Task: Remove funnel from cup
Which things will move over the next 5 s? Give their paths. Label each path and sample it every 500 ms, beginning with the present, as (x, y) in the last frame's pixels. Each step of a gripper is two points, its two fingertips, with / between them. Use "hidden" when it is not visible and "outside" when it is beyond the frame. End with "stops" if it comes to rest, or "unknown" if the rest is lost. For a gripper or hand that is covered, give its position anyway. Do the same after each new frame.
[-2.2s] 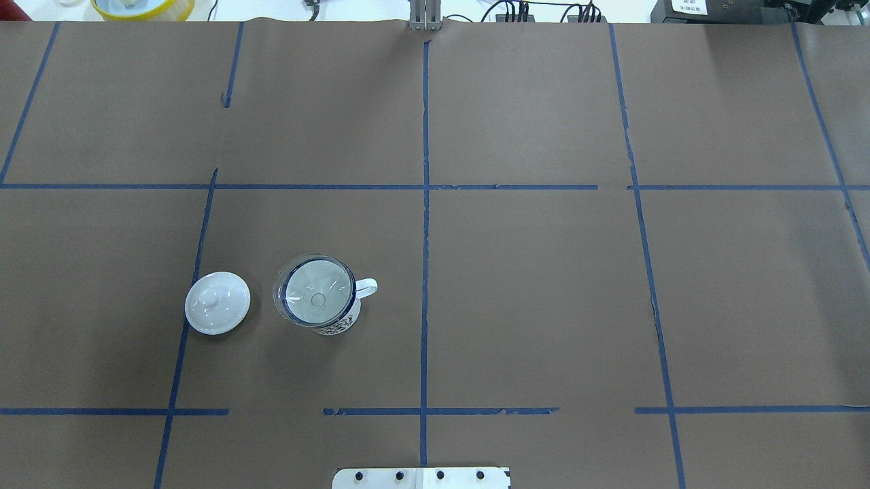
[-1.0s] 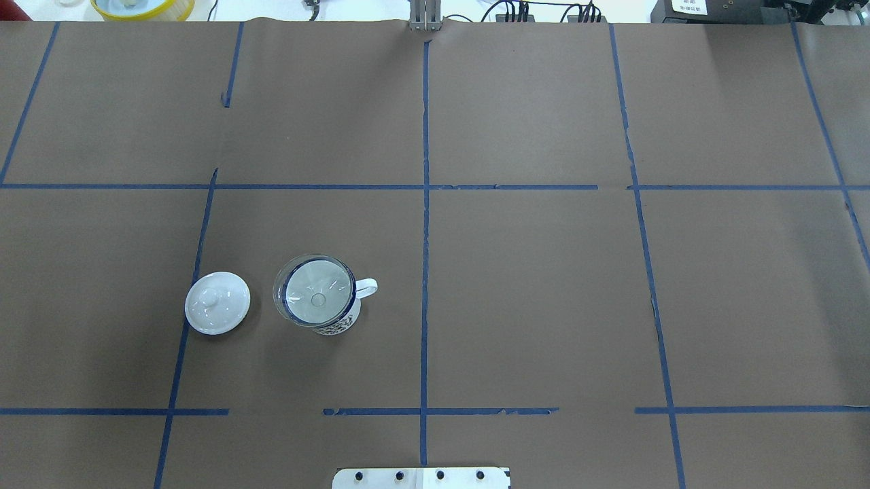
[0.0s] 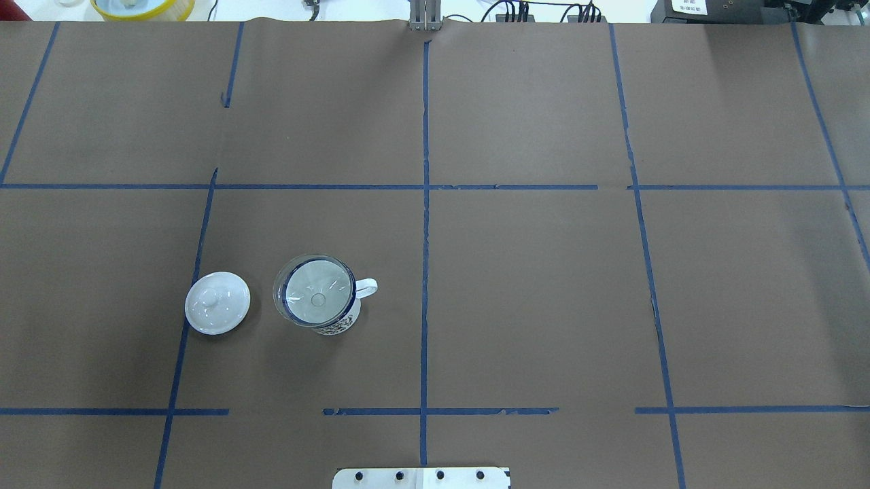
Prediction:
clear glass funnel: (314, 291) (314, 291) (314, 291) (314, 291) (314, 291) (314, 291) (314, 291) (314, 291) (314, 291) (307, 284) (290, 252)
robot's left gripper: outside outside outside (14, 129)/(76, 105) (191, 203)/(246, 172) (275, 259)/(329, 230) (310, 279)/(355, 255) (325, 281)/(359, 264) (340, 280)/(345, 277) (344, 278)/(345, 277) (320, 230)/(322, 229)

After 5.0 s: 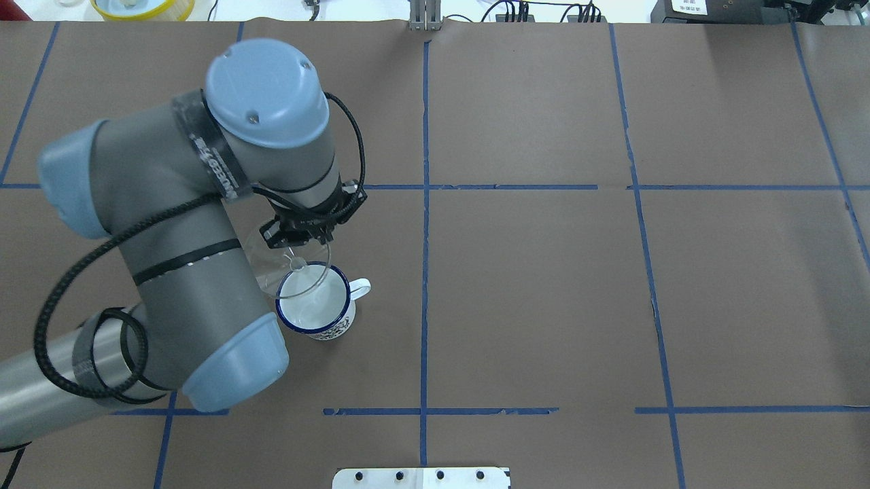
clear glass funnel: (292, 262) (275, 157) (274, 103) (273, 76) (283, 96) (295, 109) stops
robot's left gripper: (323, 239)/(325, 238) (304, 129)/(306, 127) (296, 69)/(297, 67) (279, 46)/(280, 45) (286, 68)/(286, 67) (296, 84)/(297, 82) (291, 96)/(302, 75) (269, 133)/(299, 101) (211, 186)/(254, 166) (185, 253)/(232, 236) (206, 307)/(253, 290)

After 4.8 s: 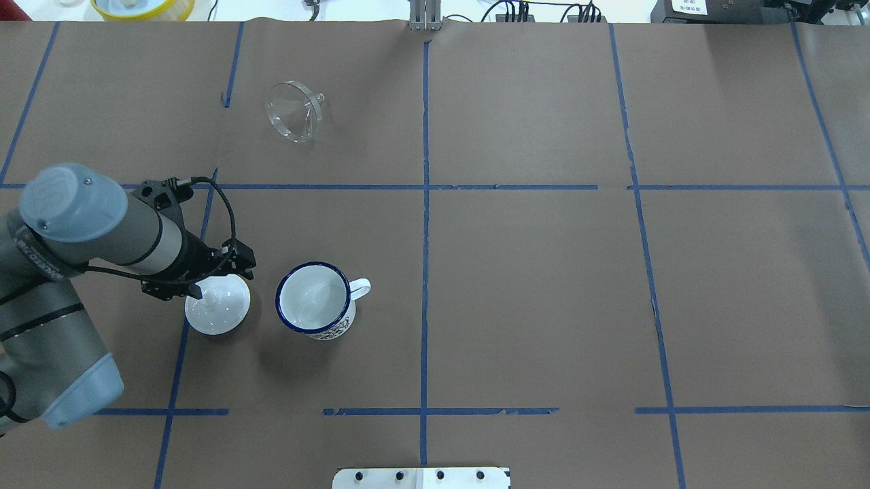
white round lid: (217, 303) (217, 303) (217, 303) (217, 303) (216, 303) (215, 302) (210, 288) (229, 259) (279, 269) (302, 287) (306, 295)
robot's left gripper: (201, 292)/(248, 275) (202, 315)/(249, 297) (199, 316)/(242, 300) (196, 311)/(234, 297) (195, 305)/(226, 294) (197, 301)/(221, 292) (193, 292)/(213, 284) (207, 240)/(229, 230) (263, 262)/(285, 252) (287, 279)/(308, 269) (291, 288)/(312, 278)

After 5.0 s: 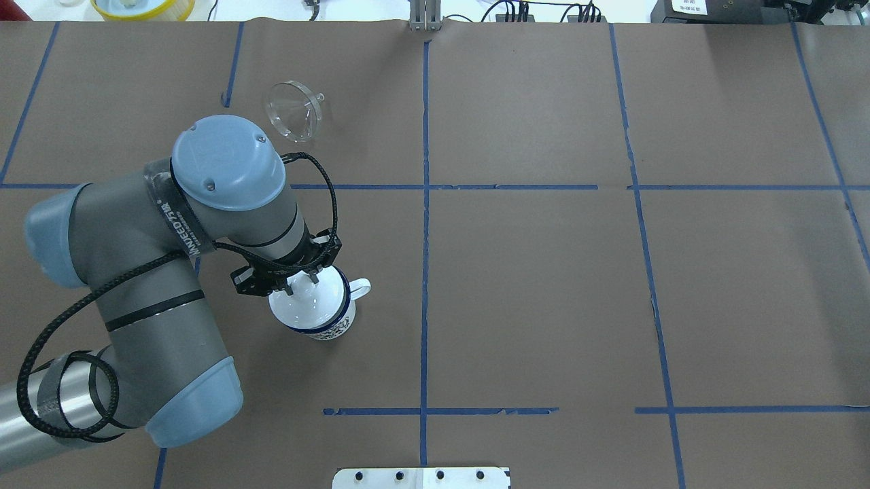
robot's left gripper: (290, 288)/(312, 278) (294, 290)/(315, 280) (295, 290)/(316, 281) (294, 291)/(317, 281) (282, 294)/(326, 275) (245, 229)/(293, 213) (92, 137)/(148, 131) outside outside outside outside

